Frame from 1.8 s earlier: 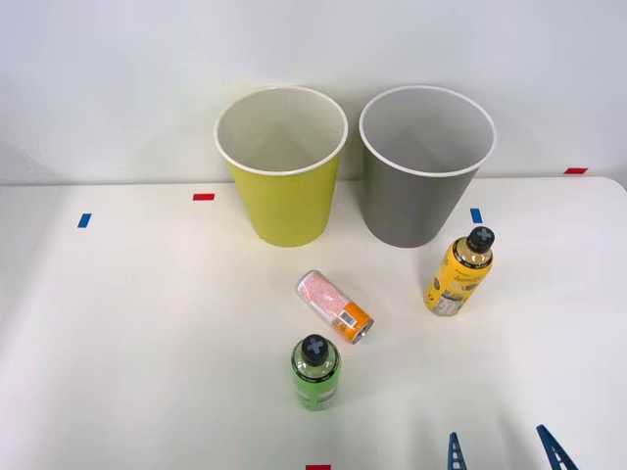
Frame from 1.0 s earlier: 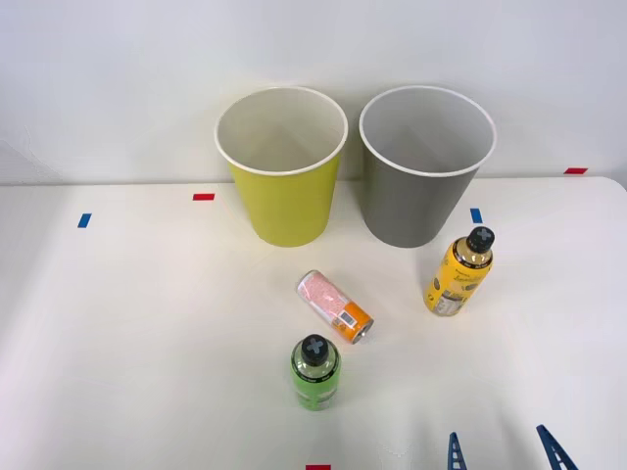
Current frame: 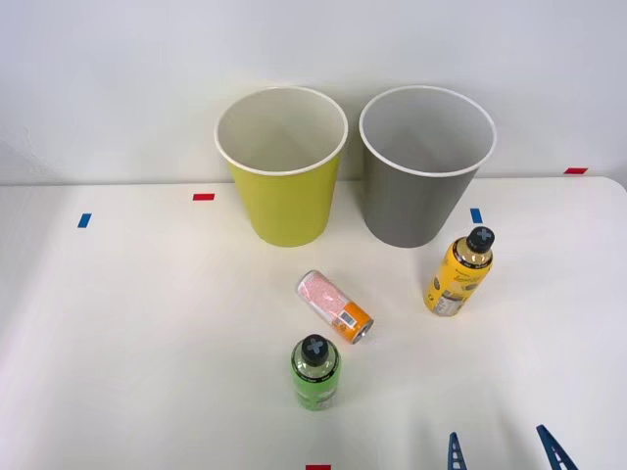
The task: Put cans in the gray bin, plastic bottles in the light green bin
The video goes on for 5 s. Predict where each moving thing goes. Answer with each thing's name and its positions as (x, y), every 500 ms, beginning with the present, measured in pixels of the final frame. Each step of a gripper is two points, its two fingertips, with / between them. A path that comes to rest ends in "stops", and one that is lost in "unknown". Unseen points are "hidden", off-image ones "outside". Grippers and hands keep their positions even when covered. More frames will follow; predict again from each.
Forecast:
yellow plastic bottle with black cap: (458, 274) (458, 274) (458, 274) (458, 274) (458, 274) (458, 274) (459, 274) (462, 274) (465, 273) (469, 276) (476, 287)
robot's right gripper: (458, 438)/(538, 431) (458, 438)/(538, 431) (457, 438)/(538, 432) (468, 420)/(546, 424) (459, 374)/(534, 374) (441, 322)/(511, 321) (429, 289)/(495, 288) (432, 258)/(495, 258) (432, 246)/(497, 246) (456, 246)/(476, 246) (463, 249)/(476, 249)

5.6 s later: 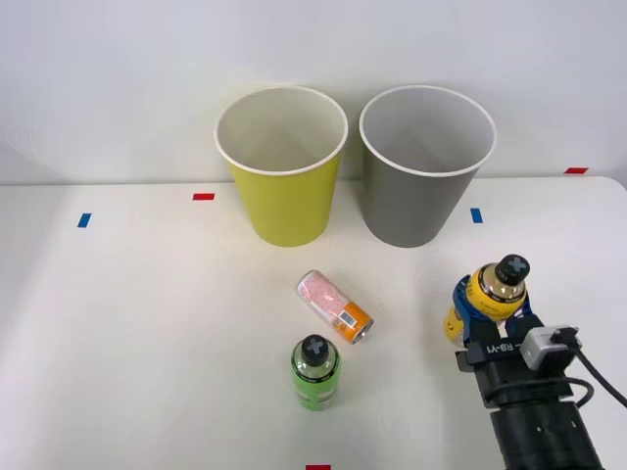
yellow plastic bottle with black cap: (485, 302) (471, 285) (458, 269) (396, 187) (338, 96) (294, 58) (281, 56) (275, 127) (275, 176) stops
robot's right gripper: (474, 273)/(489, 271) (474, 282)/(489, 278) (430, 235)/(445, 228) (372, 154)/(386, 148) (314, 60)/(329, 58) (272, 26)/(286, 26) (258, 27)/(271, 26) (236, 29)/(284, 23) (227, 35)/(294, 26) (249, 58)/(313, 43) (323, 127)/(382, 103)

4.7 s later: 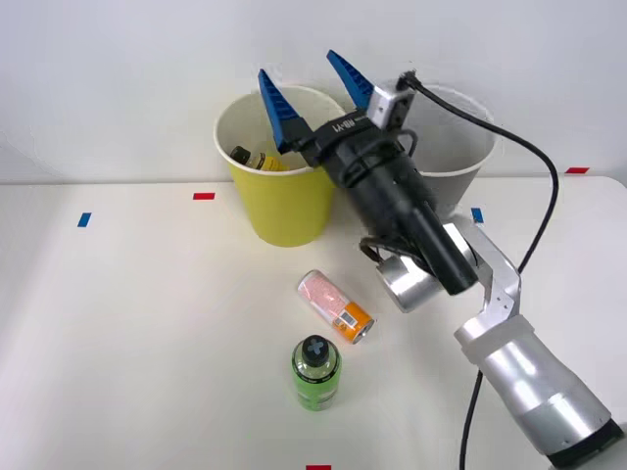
robot's right gripper: (271, 80)/(333, 62) (348, 149)/(407, 122) (430, 235)/(488, 214) (491, 308)/(551, 302) (503, 339)/(566, 341) (516, 370)/(585, 379) (509, 412)/(589, 419) (481, 437)/(573, 438) (479, 442)/(570, 448) (479, 448)/(569, 455) (479, 448)/(569, 456)

